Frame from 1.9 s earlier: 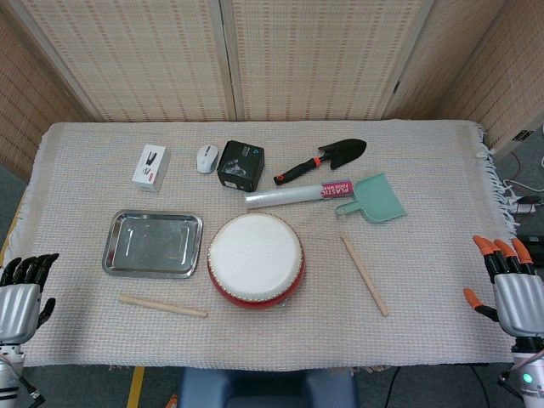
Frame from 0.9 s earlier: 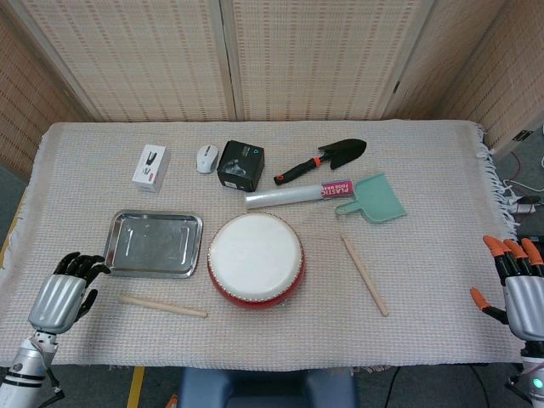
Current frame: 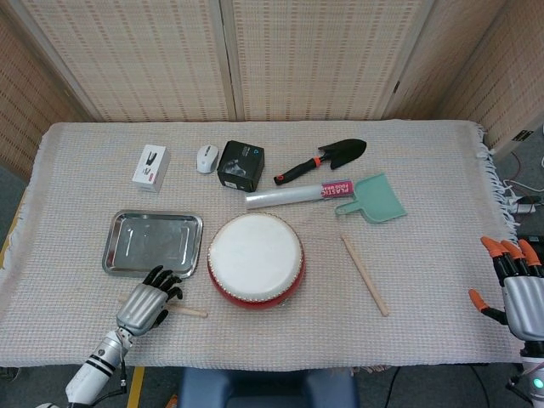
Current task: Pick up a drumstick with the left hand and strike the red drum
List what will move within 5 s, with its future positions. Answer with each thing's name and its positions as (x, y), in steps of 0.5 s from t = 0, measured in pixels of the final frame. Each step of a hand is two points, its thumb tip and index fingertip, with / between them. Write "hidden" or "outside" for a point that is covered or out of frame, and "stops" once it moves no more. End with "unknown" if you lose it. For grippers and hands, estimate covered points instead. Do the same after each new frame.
wooden drumstick: (163, 306) (163, 306) (163, 307) (166, 304) (156, 299) (138, 285) (128, 279) (127, 281) (128, 281) (130, 288) (131, 293)
left robot hand: (167, 311)/(181, 298) (170, 312)/(180, 302) (172, 312)/(180, 306) (171, 311)/(179, 305) (162, 299)/(169, 280) (138, 288)/(156, 278) (129, 277)/(142, 282) (129, 277)/(138, 287) (128, 272)/(136, 286) (136, 285)/(139, 298) (140, 299)/(143, 309)

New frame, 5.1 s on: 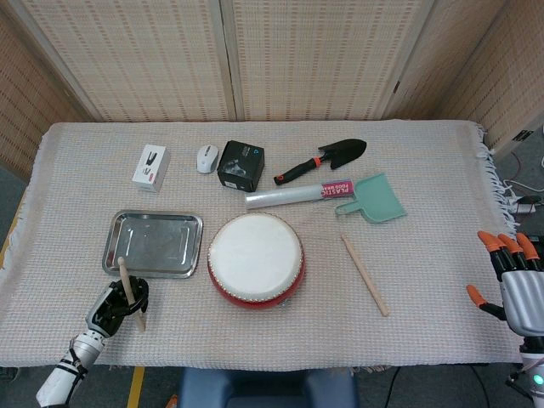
wooden drumstick: (132, 294) (124, 302) (122, 303) (119, 307) (119, 309) (123, 303) (123, 291) (143, 265) (179, 255) (193, 247) (194, 249)
left robot hand: (140, 302)/(144, 311) (133, 301)/(138, 319) (136, 307)/(138, 325) (144, 317)/(138, 330) (152, 325)/(137, 332) (152, 321)/(135, 331) (145, 303)/(132, 314) (145, 276)/(141, 267) (175, 263)/(172, 255) (186, 254)/(188, 244) (186, 256)/(189, 246)
right robot hand: (469, 286)/(479, 232) (462, 286)/(471, 231) (460, 286)/(468, 232) (460, 287)/(467, 232) (459, 287)/(467, 233) (460, 287)/(469, 232) (461, 283)/(470, 229) (463, 278)/(472, 223) (464, 276)/(473, 222) (466, 276)/(475, 222) (467, 276)/(478, 223)

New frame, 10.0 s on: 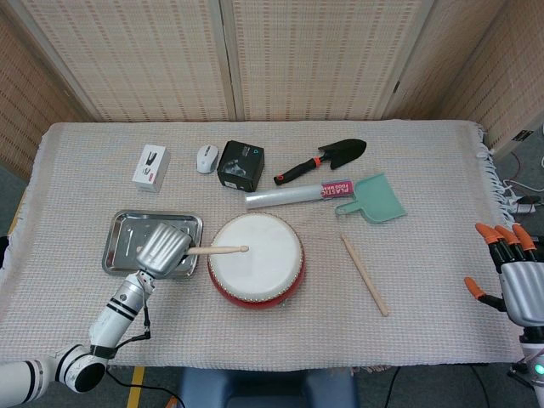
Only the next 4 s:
wooden drumstick: (192, 251) (194, 258) (194, 258) (165, 243) (143, 240) (153, 244) (160, 248) stops
left robot hand: (184, 258)/(188, 247) (188, 264)/(188, 255) (188, 264)/(188, 255) (158, 250)/(158, 240) (137, 246)/(137, 236) (145, 250)/(152, 234) (153, 253)/(171, 220) (153, 254)/(175, 213) (136, 241)/(145, 196)

